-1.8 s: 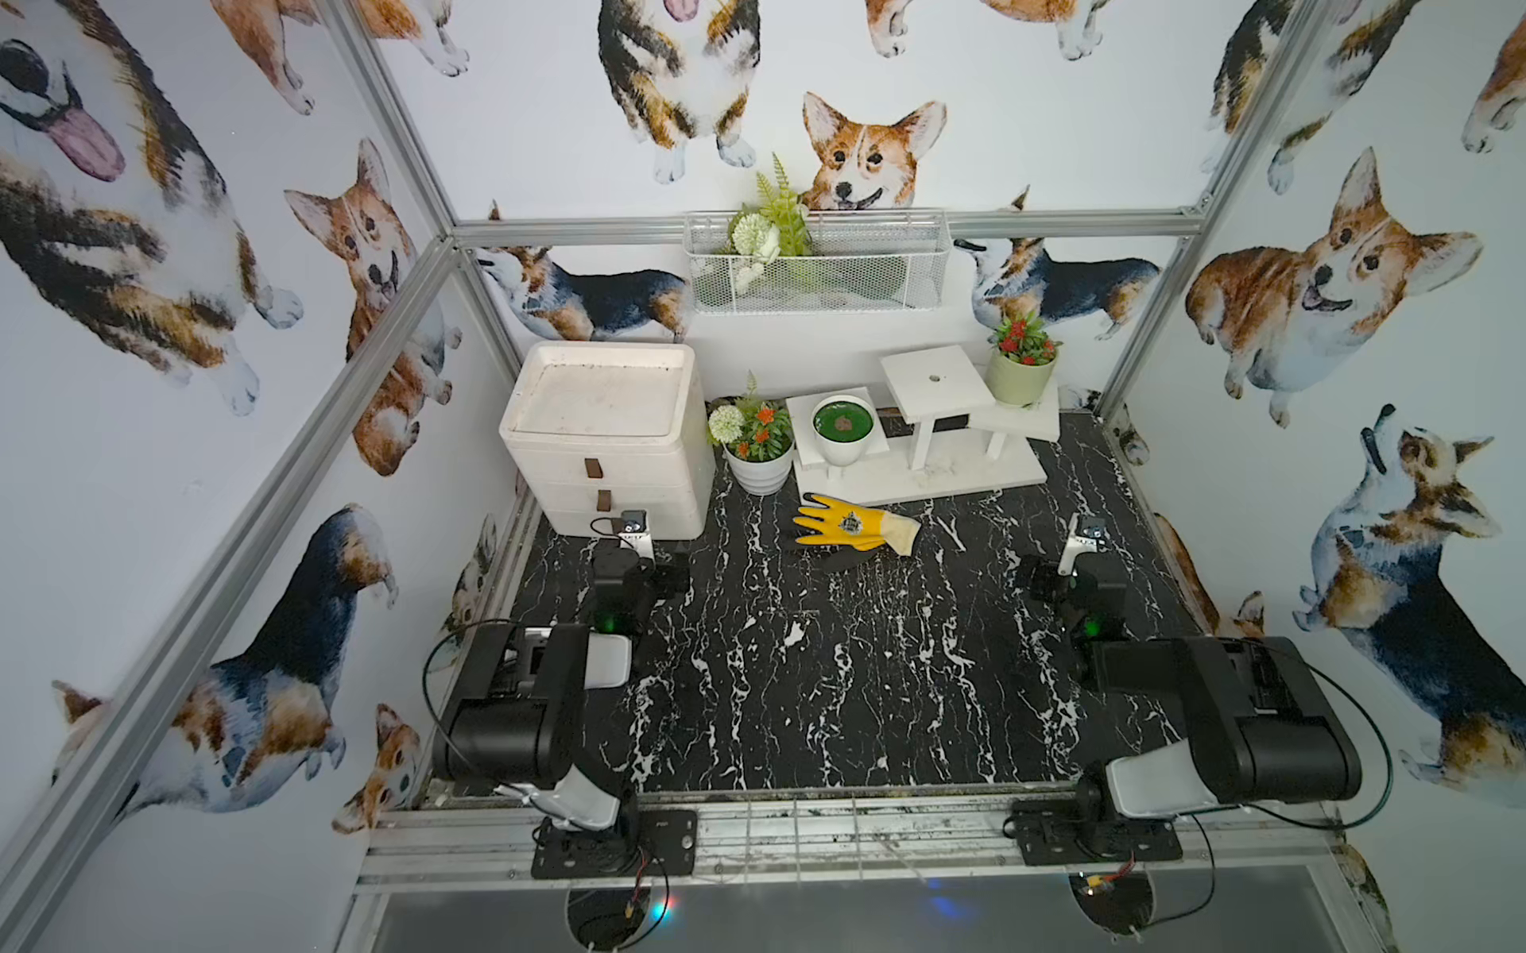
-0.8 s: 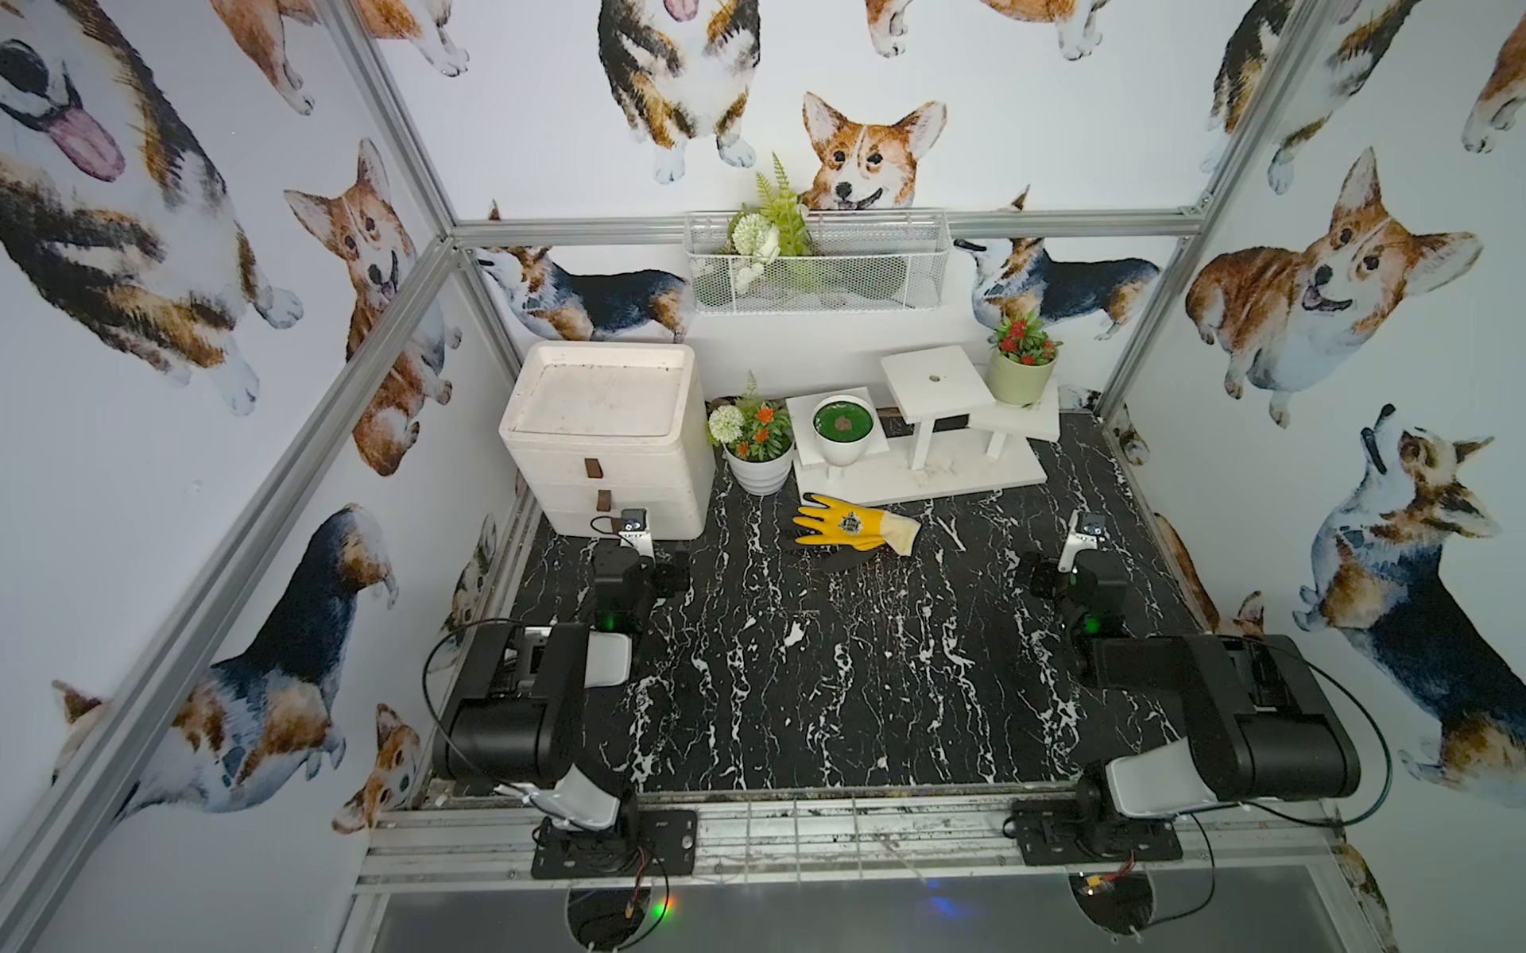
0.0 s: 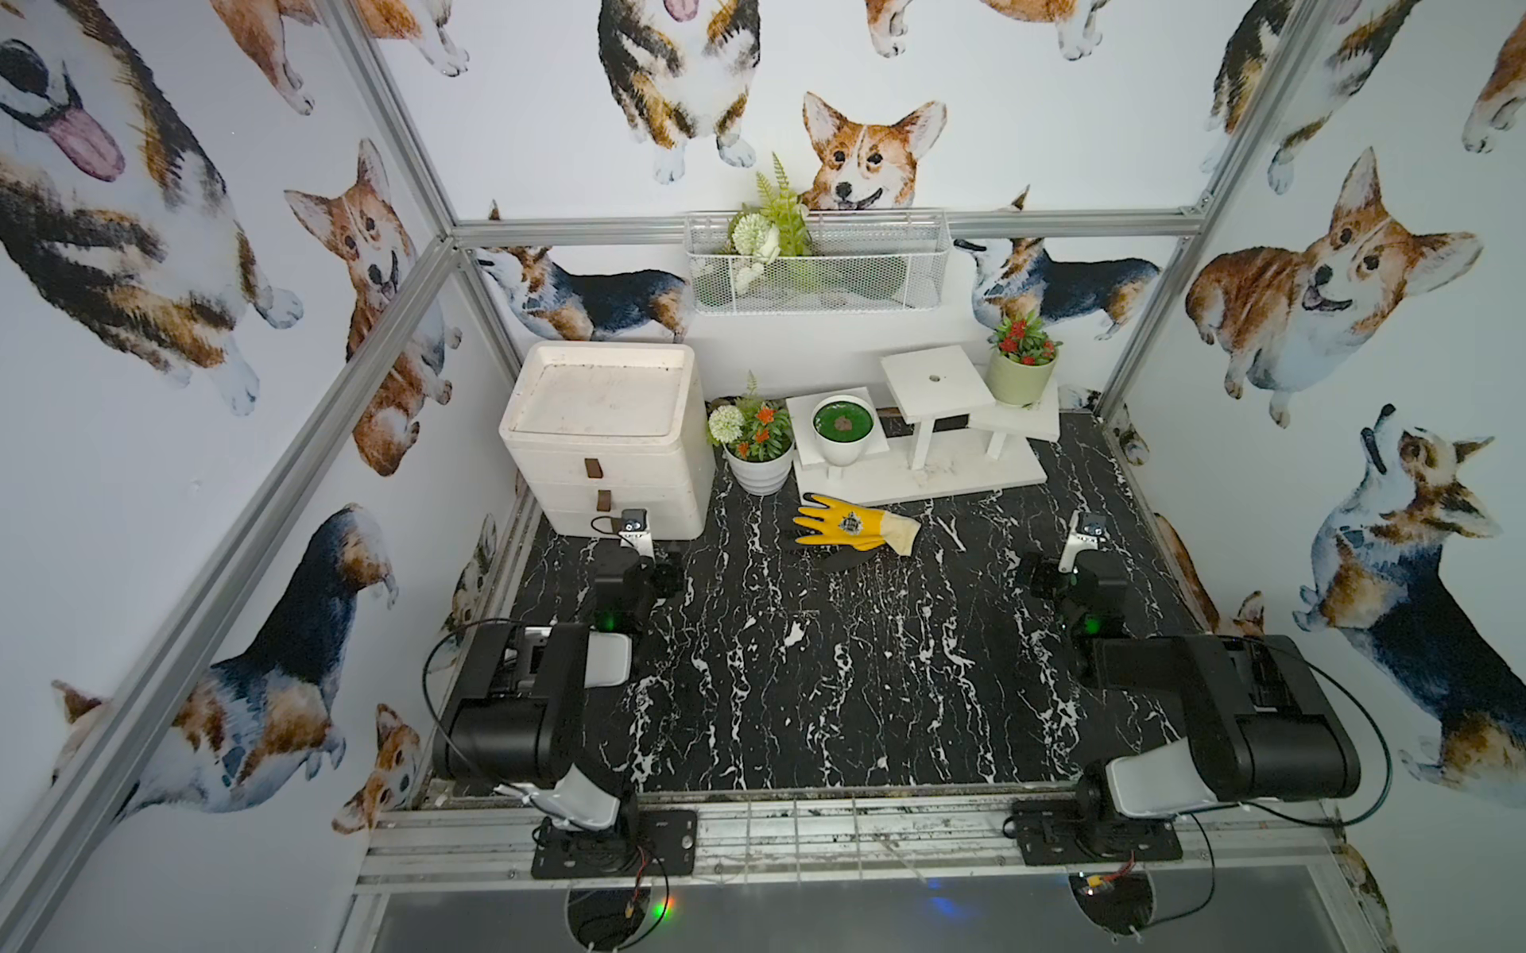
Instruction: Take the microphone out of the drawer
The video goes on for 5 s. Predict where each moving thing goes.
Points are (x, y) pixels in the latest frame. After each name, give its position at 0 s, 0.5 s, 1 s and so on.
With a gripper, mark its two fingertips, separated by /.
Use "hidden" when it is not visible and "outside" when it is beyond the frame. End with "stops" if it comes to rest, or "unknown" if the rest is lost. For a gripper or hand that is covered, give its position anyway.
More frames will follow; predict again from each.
white plastic drawer cabinet: (610, 441) (610, 441) (610, 441) (610, 441) (610, 441) (610, 441) (614, 439) (625, 436) (633, 468) (652, 497) (675, 522)
white drawer with brown pull tab: (601, 450) (601, 450) (601, 450) (601, 450) (601, 450) (601, 450) (606, 448) (624, 442) (633, 475) (658, 505) (688, 531)
left gripper: (627, 538)/(646, 538) (622, 529)/(632, 529) (583, 460)/(592, 460) (544, 400)/(553, 400) (522, 392)/(532, 392) (513, 394)/(523, 394) (518, 394)/(528, 394) (522, 402)/(532, 402) (522, 437)/(532, 437) (537, 441)/(547, 441) (557, 435)/(566, 435)

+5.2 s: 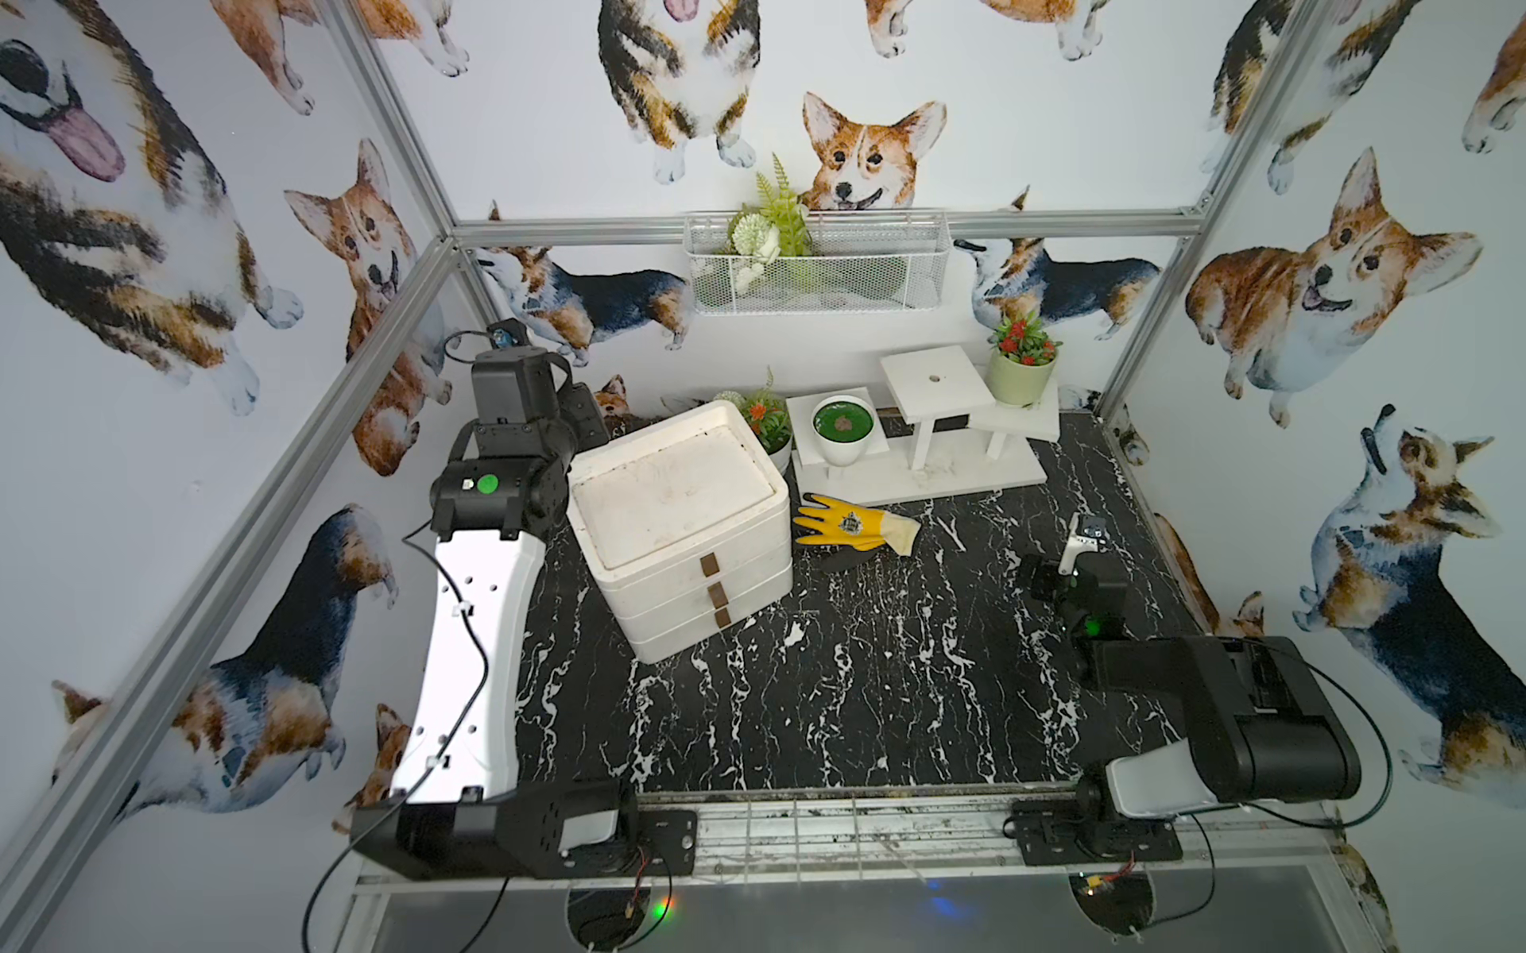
white plastic drawer cabinet: (680, 527) (680, 527) (682, 532) (693, 558) (705, 574) (711, 579) (711, 579) (713, 580) stops
white drawer with brown pull tab: (694, 536) (694, 536) (698, 539) (716, 555) (733, 566) (739, 569) stops
left gripper: (563, 410)/(572, 410) (546, 409)/(555, 410) (559, 449)/(566, 454) (587, 480)/(594, 487) (604, 477)/(611, 485) (618, 461)/(626, 468) (614, 479)/(624, 484) (622, 490)/(632, 495) (632, 503)/(642, 508) (637, 516)/(646, 521) (637, 519)/(646, 524)
right gripper: (1037, 555)/(1068, 550) (1037, 555)/(1068, 550) (1037, 555)/(1068, 550) (1037, 555)/(1068, 550) (1037, 555)/(1068, 550) (1037, 555)/(1068, 550) (1038, 548)/(1069, 540) (1026, 524)/(1053, 502) (938, 548)/(957, 522) (855, 559)/(868, 534) (813, 551)/(820, 530)

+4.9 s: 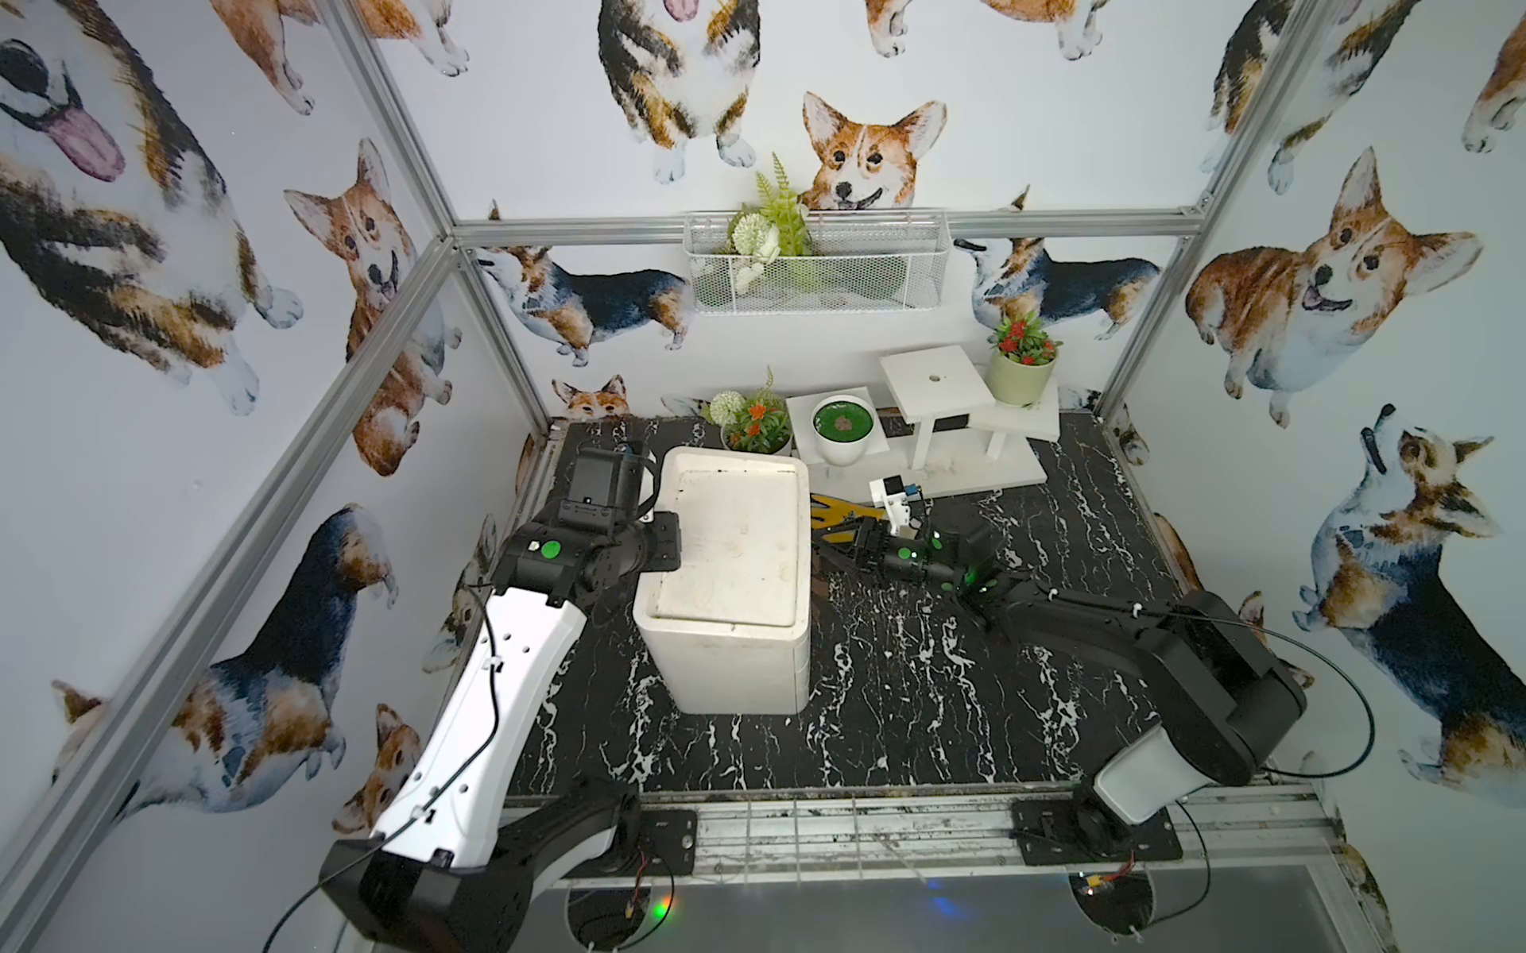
white drawer with brown pull tab: (746, 565) (744, 567) (744, 567) (742, 569) (758, 571) (821, 575) (846, 581) stops
right gripper: (813, 550)/(820, 529) (811, 558)/(815, 538) (811, 552)/(813, 545) (811, 556)/(813, 551) (827, 561)/(830, 556) (890, 564)/(892, 557) (939, 572)/(949, 555) (949, 557)/(963, 534) (934, 557)/(950, 534) (876, 564)/(900, 552) (833, 569)/(862, 566)

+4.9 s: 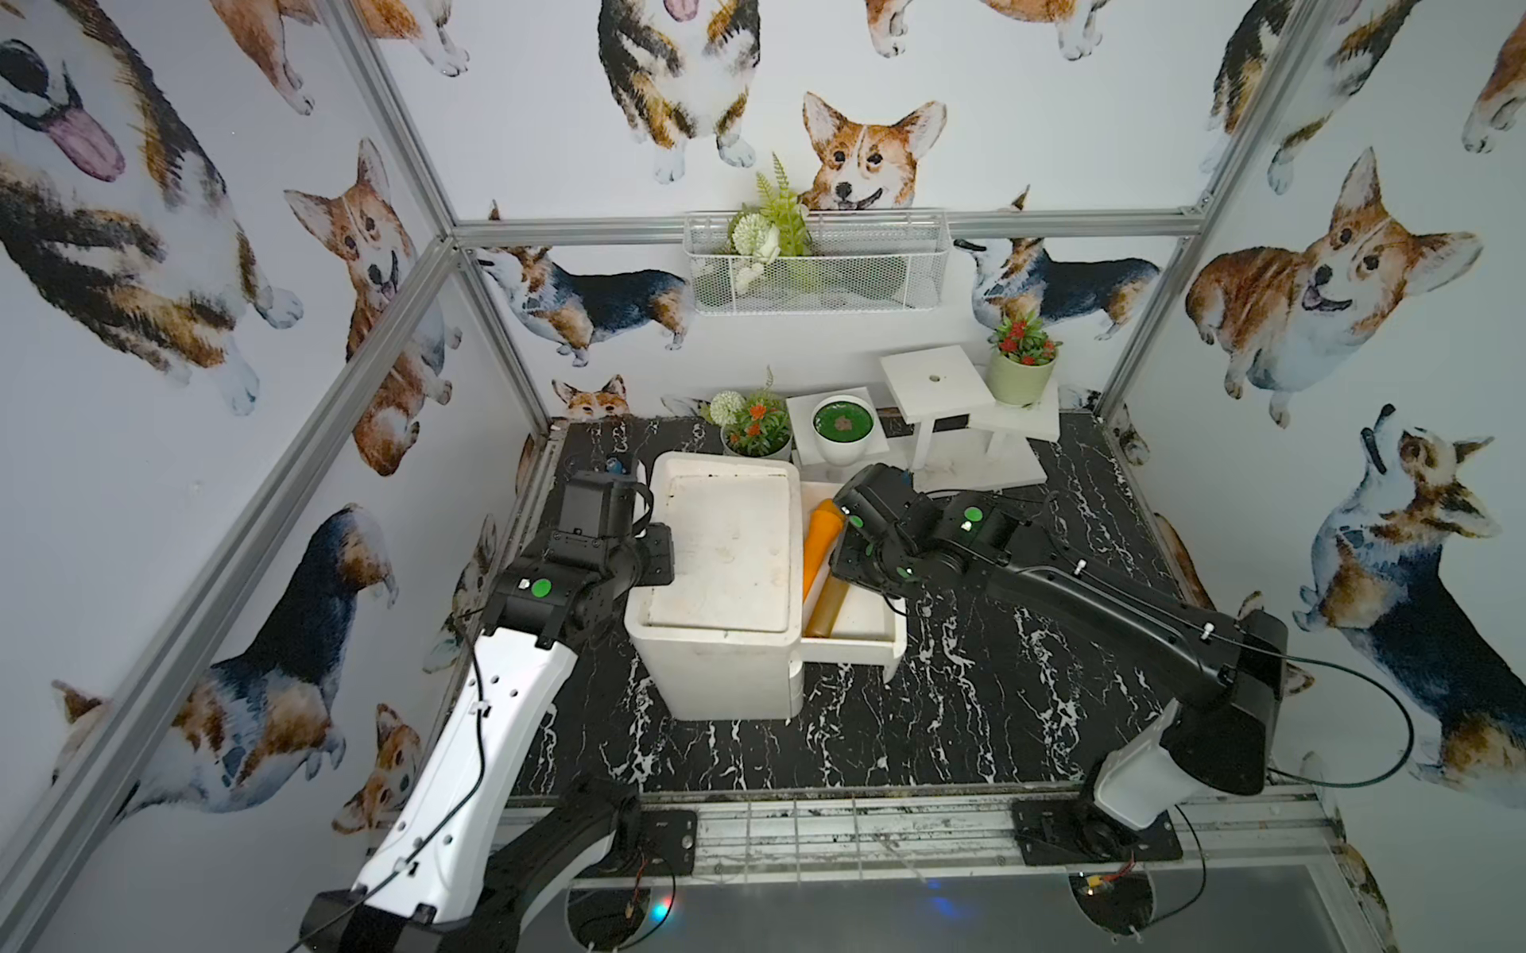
gold microphone: (844, 569) (841, 569) (838, 569) (837, 562) (844, 536) (906, 512) (981, 547) (983, 594) (956, 606) (944, 610) (949, 617)
right gripper: (835, 569)/(863, 565) (828, 567)/(858, 569) (823, 565)/(852, 571) (824, 558)/(849, 562) (831, 537)/(857, 540) (893, 518)/(920, 520) (967, 549)/(996, 552) (969, 584)/(996, 585) (942, 590)/(967, 590) (930, 591)/(956, 591) (932, 598)/(961, 598)

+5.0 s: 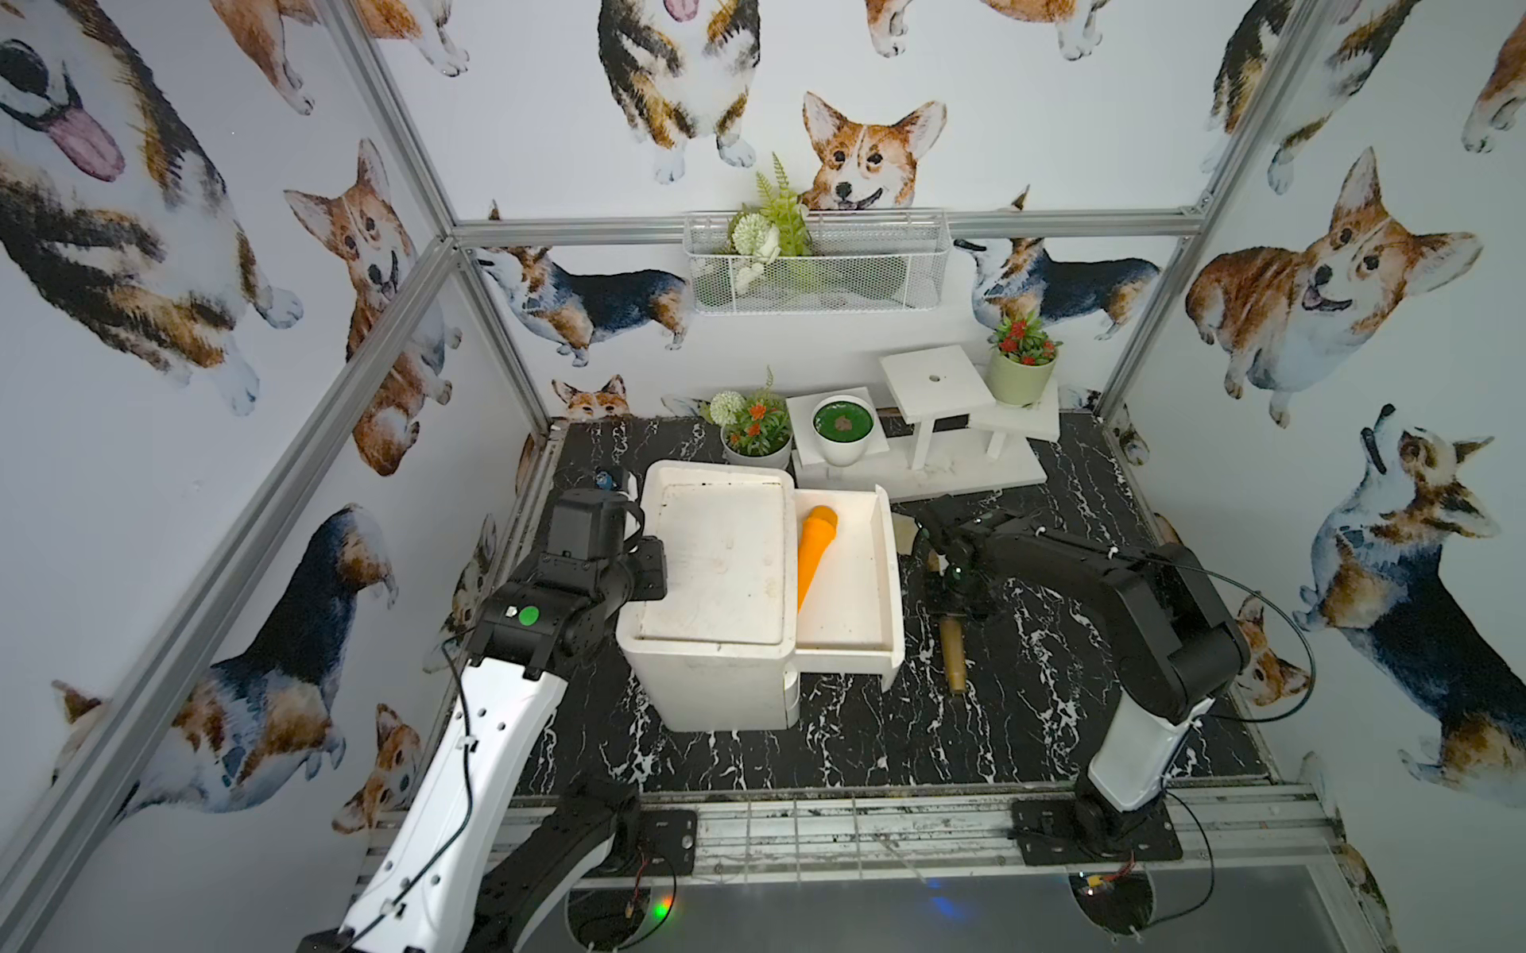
orange microphone: (806, 565) (806, 565) (806, 565) (806, 565) (806, 565) (806, 565) (806, 565) (805, 565) (802, 565) (805, 567) (836, 552)
right gripper: (932, 598)/(961, 598) (928, 600)/(968, 600) (922, 588)/(964, 588) (949, 560)/(980, 548) (908, 540)/(935, 520) (851, 540)/(877, 521) (819, 543)/(844, 531) (803, 546)/(828, 544) (798, 546)/(820, 551) (800, 544)/(822, 551) (829, 526)/(853, 533)

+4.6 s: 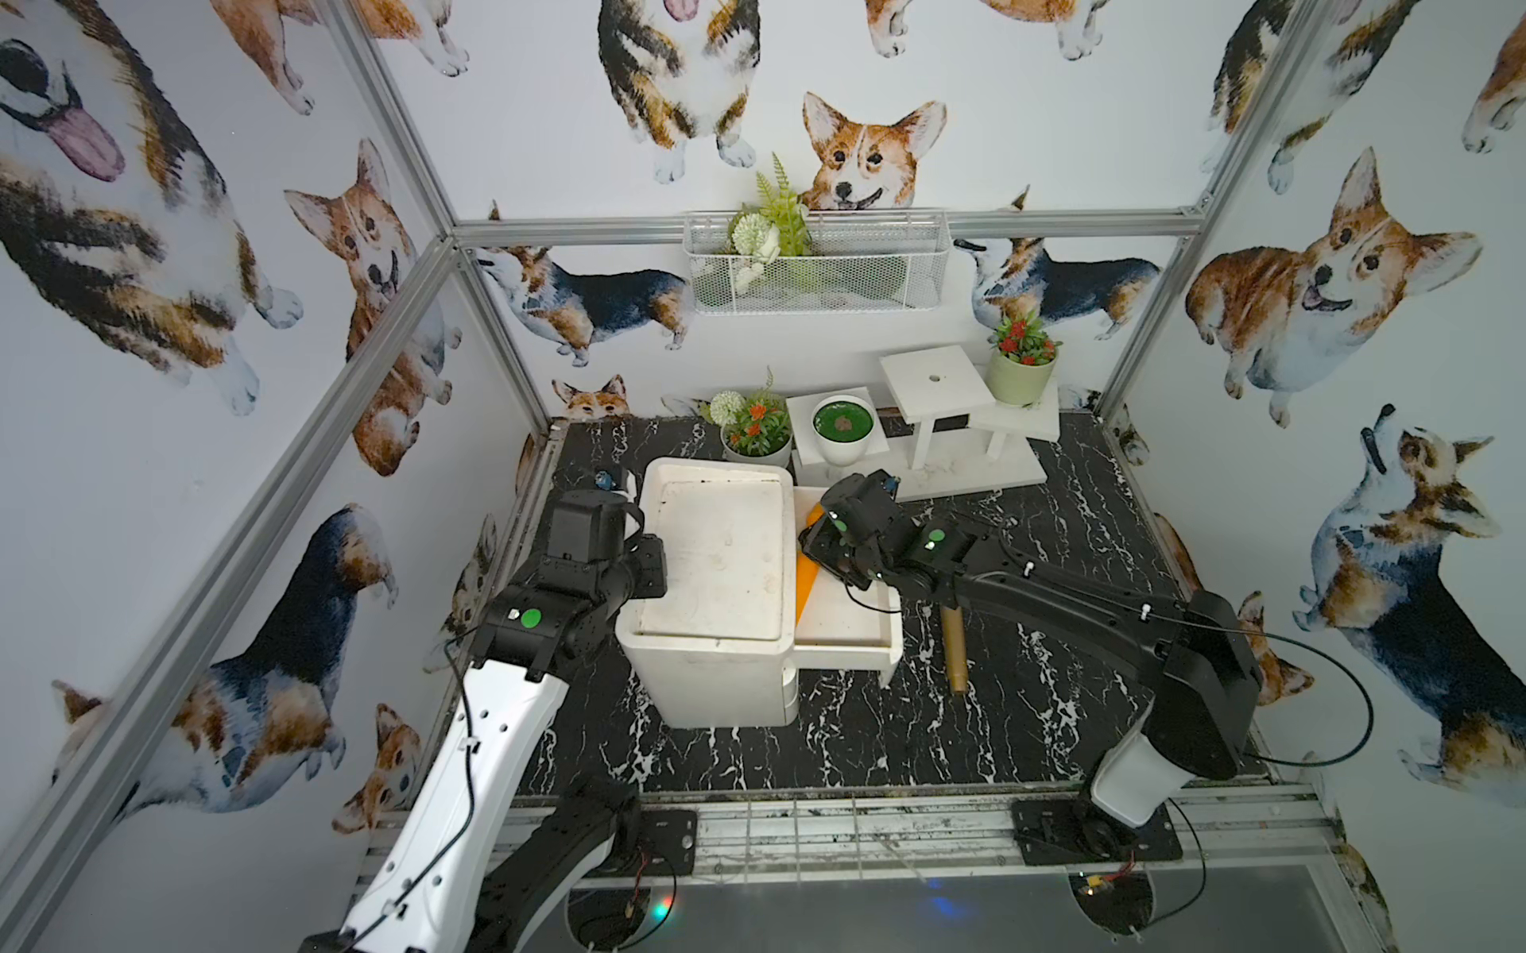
orange microphone: (806, 567) (843, 548) (881, 529) (929, 536) (992, 584) (1019, 623) (1000, 631) (991, 628) stops
right gripper: (801, 543)/(823, 550) (836, 522)/(860, 529) (871, 501)/(898, 508) (917, 506)/(946, 512) (979, 550)/(1009, 554) (1003, 585)/(1032, 586) (981, 592)/(1010, 592) (974, 589)/(1002, 589) (973, 588)/(1001, 588) (966, 596)/(1001, 596) (978, 584)/(1010, 577)

